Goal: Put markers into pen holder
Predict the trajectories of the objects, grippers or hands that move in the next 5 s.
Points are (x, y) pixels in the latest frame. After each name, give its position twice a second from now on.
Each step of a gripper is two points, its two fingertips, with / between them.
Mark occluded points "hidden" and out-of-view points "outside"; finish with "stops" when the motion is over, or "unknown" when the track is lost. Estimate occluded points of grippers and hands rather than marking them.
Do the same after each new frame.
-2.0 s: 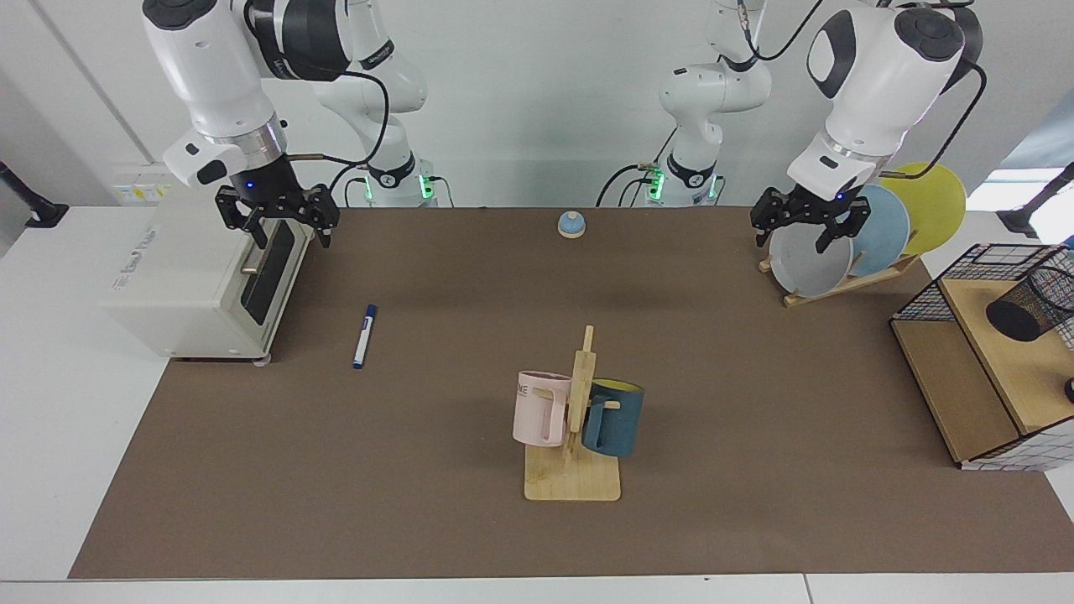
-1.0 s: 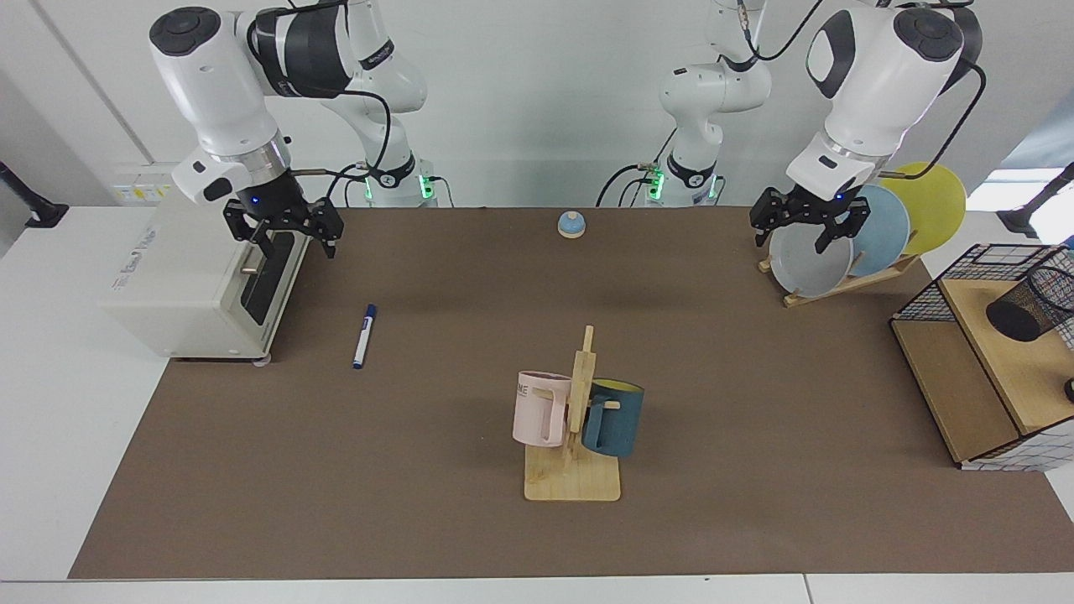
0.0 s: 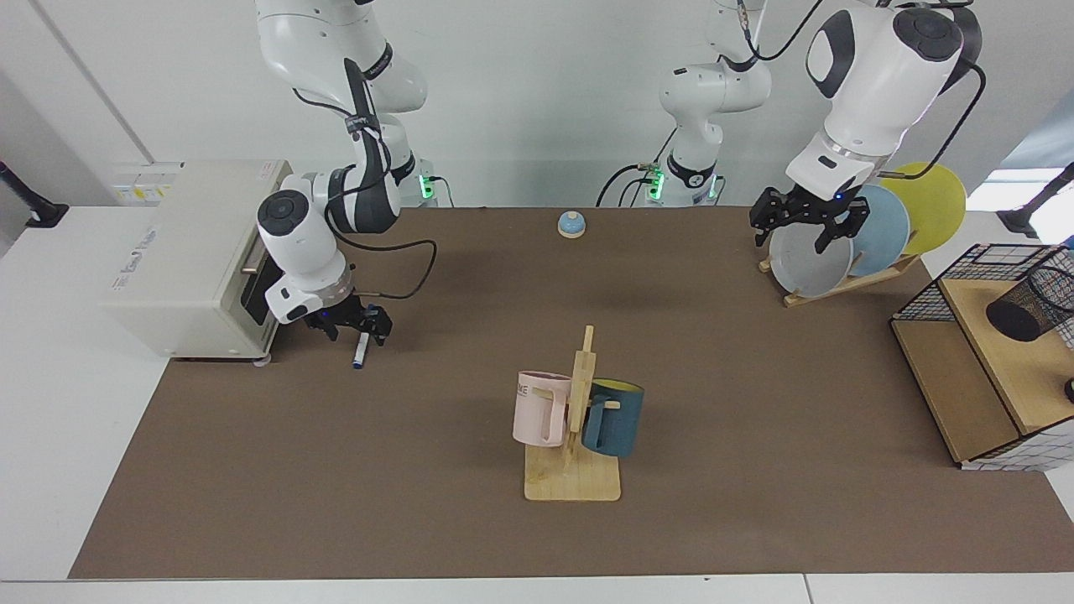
white marker with blue cap: (364, 336) (364, 336) (364, 335) (376, 326) (451, 286) (528, 251) (586, 235) (597, 234) (597, 237) (610, 244) (702, 267)
robot's left gripper: (759, 244)/(813, 249) (759, 244)/(813, 249) (758, 243)/(812, 249) (742, 241)/(796, 250) (730, 234)/(779, 263) (692, 229)/(711, 269) (653, 223)/(665, 261) (627, 220)/(637, 255) (620, 236)/(621, 244) (624, 238)/(626, 245) (700, 254)/(705, 262)
robot's right gripper: (334, 336)/(378, 340) (337, 343)/(379, 350) (348, 347)/(367, 350) (354, 342)/(361, 345) (422, 298)/(426, 303) (511, 254)/(512, 262) (574, 235)/(574, 242) (583, 240)/(583, 247) (582, 240)/(582, 248) (572, 236)/(576, 256) (438, 245)/(476, 266)

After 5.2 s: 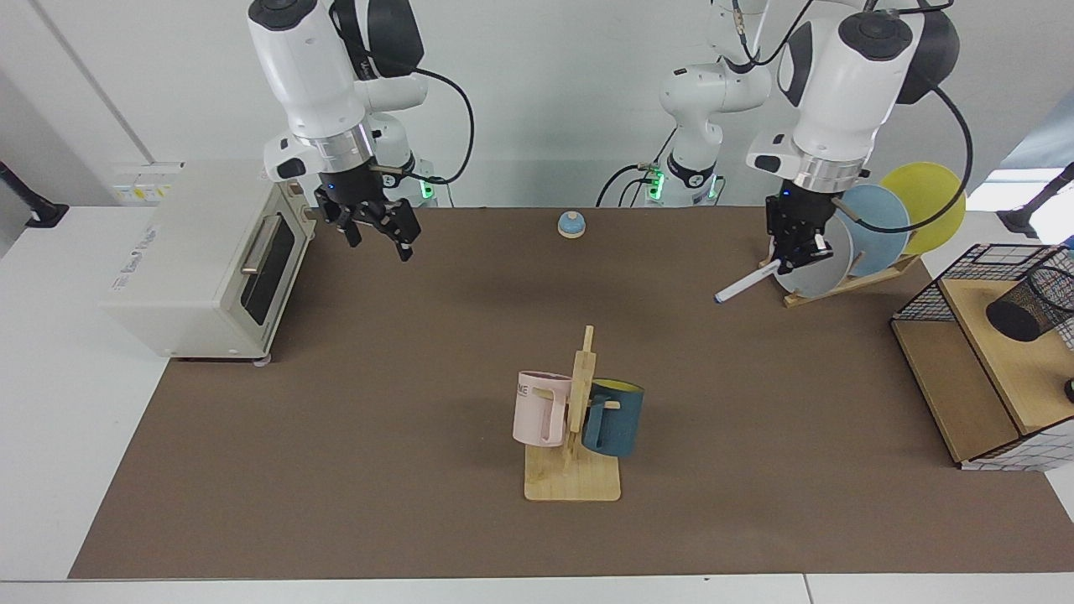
white marker with blue cap: (752, 279) (842, 280) (974, 265) (1047, 256) (1069, 255) (1069, 260) (1057, 277) (1042, 296) (1035, 304) stops
robot's left gripper: (766, 264)/(771, 271) (888, 257)/(896, 265) (1017, 234)/(1026, 241) outside outside outside outside (1063, 249)/outside (970, 273)/(1007, 319) (852, 286)/(898, 321) (772, 288)/(826, 308)
robot's right gripper: (366, 244)/(413, 257) (283, 238)/(342, 241) (241, 212)/(299, 216) (250, 220)/(308, 224) (266, 222)/(323, 223) (268, 237)/(324, 238) stops

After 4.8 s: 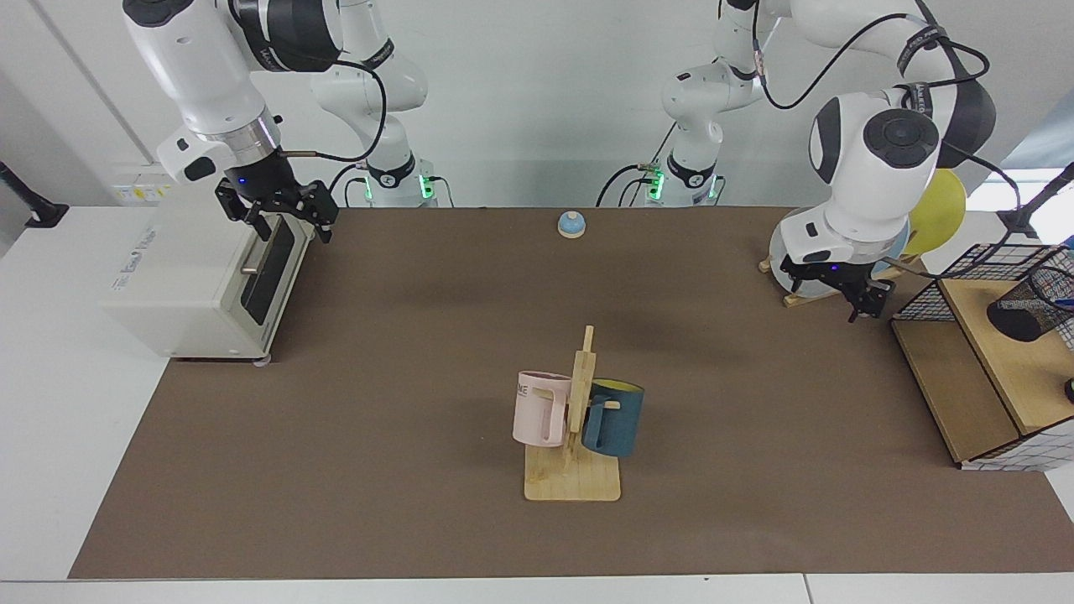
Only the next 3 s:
robot's left gripper: (795, 289)/(847, 316) (755, 288)/(809, 299) (752, 269)/(806, 273) (761, 253)/(818, 255) (778, 232)/(834, 234) (794, 229)/(850, 234) unknown

